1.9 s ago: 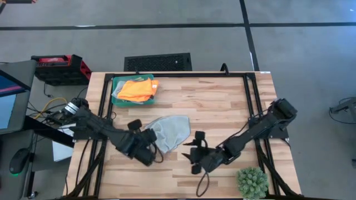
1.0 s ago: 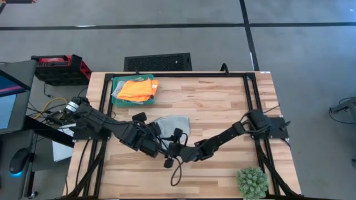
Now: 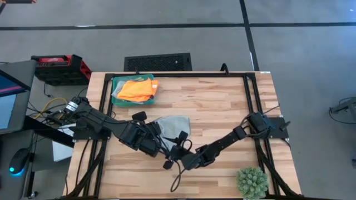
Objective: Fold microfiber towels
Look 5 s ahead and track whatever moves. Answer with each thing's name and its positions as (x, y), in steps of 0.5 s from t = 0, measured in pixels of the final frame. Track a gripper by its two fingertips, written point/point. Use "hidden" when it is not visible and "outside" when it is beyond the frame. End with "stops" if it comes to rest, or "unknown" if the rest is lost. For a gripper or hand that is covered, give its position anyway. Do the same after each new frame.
gray microfiber towel: (166, 136) (166, 136) (168, 134) (169, 134) (170, 133) (170, 133) (170, 133) (170, 132) (170, 130) (172, 130) (180, 123)
robot's left gripper: (153, 130)/(153, 130) (153, 130)/(153, 130) (157, 128)/(157, 128) (155, 125)/(155, 125) (156, 124)/(156, 124) (156, 124)/(156, 124) (156, 124)/(156, 124) (156, 125)/(156, 125) (155, 125)/(155, 125) (150, 123)/(150, 123) (155, 114)/(155, 114)
robot's right gripper: (159, 145)/(163, 137) (159, 139)/(163, 131) (161, 140)/(166, 132) (167, 152)/(169, 144) (172, 161)/(171, 153) (173, 154)/(173, 146) (171, 152)/(172, 144) (171, 143)/(173, 136) (174, 140)/(174, 139) (184, 143)/(184, 143) (207, 120)/(207, 120)

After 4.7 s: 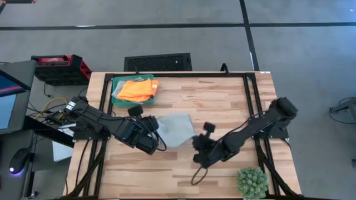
gray microfiber towel: (174, 130) (185, 119) (204, 96) (198, 99) (193, 115) (190, 130) (189, 130) (189, 127) stops
robot's left gripper: (150, 122)/(150, 122) (161, 105)/(161, 105) (175, 75)/(175, 75) (168, 91)/(168, 91) (164, 130)/(164, 130) (162, 149)/(162, 149) (162, 148)/(162, 148) (164, 128)/(164, 128) (161, 124)/(161, 124) (162, 120)/(162, 120) (161, 115)/(163, 118)
robot's right gripper: (192, 137)/(192, 137) (216, 109)/(216, 109) (233, 83)/(233, 83) (230, 97)/(230, 97) (227, 134)/(227, 134) (224, 154)/(224, 154) (224, 148)/(224, 148) (225, 129)/(225, 129) (220, 123)/(220, 123) (219, 121)/(220, 119) (218, 118)/(221, 115)

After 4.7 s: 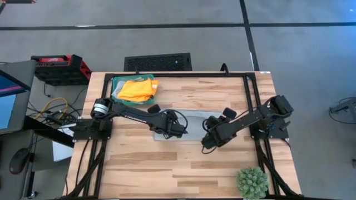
gray microfiber towel: (189, 125) (189, 125) (189, 125) (189, 125) (188, 125) (188, 125) (191, 126) (198, 126) (206, 126) stops
robot's left gripper: (162, 118)/(162, 119) (161, 116)/(164, 120) (162, 139)/(162, 144) (162, 135)/(162, 140) (157, 134)/(157, 139) (157, 136)/(157, 136) (175, 132)/(175, 132) (197, 128)/(197, 128) (212, 128)/(212, 128) (214, 125)/(214, 125) (216, 123)/(215, 126)
robot's right gripper: (219, 119)/(220, 118) (219, 119)/(223, 113) (216, 132)/(220, 125) (216, 140)/(219, 132) (216, 138)/(219, 131) (218, 138)/(221, 130) (222, 136)/(226, 129) stops

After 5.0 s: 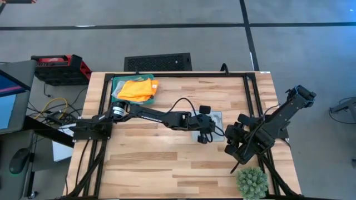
robot's left gripper: (216, 123)/(215, 126) (212, 121)/(212, 128) (196, 122)/(196, 128) (191, 122)/(190, 129) (189, 122)/(189, 129) (188, 122)/(188, 129) (185, 123)/(185, 130) (185, 124)/(186, 130) (185, 124)/(185, 130) (187, 125)/(187, 132) (198, 136)/(197, 143)
robot's right gripper: (224, 135)/(227, 127) (223, 136)/(226, 128) (214, 140)/(216, 133) (208, 131)/(211, 125) (209, 128)/(212, 122) (216, 119)/(221, 114) (217, 124)/(221, 118) (211, 129)/(213, 122) (216, 121)/(219, 115) (219, 124)/(223, 118) (217, 137)/(220, 130)

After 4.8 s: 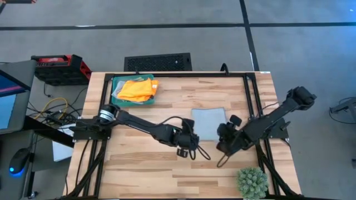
gray microfiber towel: (210, 124) (210, 124) (210, 124) (207, 124) (204, 123) (192, 117) (179, 108) (172, 98) (162, 84) (154, 71) (144, 76)
robot's left gripper: (194, 134)/(193, 140) (198, 136)/(196, 142) (198, 134)/(197, 139) (195, 134)/(195, 134) (188, 131)/(188, 131) (175, 114)/(175, 114) (167, 101)/(167, 101) (161, 86)/(161, 86) (160, 62)/(160, 62) (148, 58)/(148, 58) (142, 71)/(142, 71)

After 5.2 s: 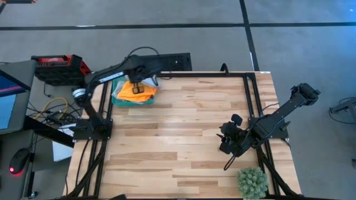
gray microfiber towel: (142, 78) (138, 82) stops
robot's left gripper: (133, 77)/(133, 77) (127, 90)/(127, 90) (125, 91)/(126, 93) (120, 86)/(122, 92) (130, 87)/(131, 89) (127, 90)/(127, 90) (131, 102)/(131, 102) (128, 107)/(128, 107) (136, 112)/(136, 112) (139, 114)/(139, 114) (139, 116)/(139, 116)
robot's right gripper: (216, 134)/(219, 127) (216, 134)/(219, 127) (216, 135)/(219, 127) (215, 135)/(217, 128) (217, 120)/(219, 116) (232, 115)/(232, 114) (237, 127)/(237, 127) (233, 136)/(233, 136) (229, 139)/(229, 139) stops

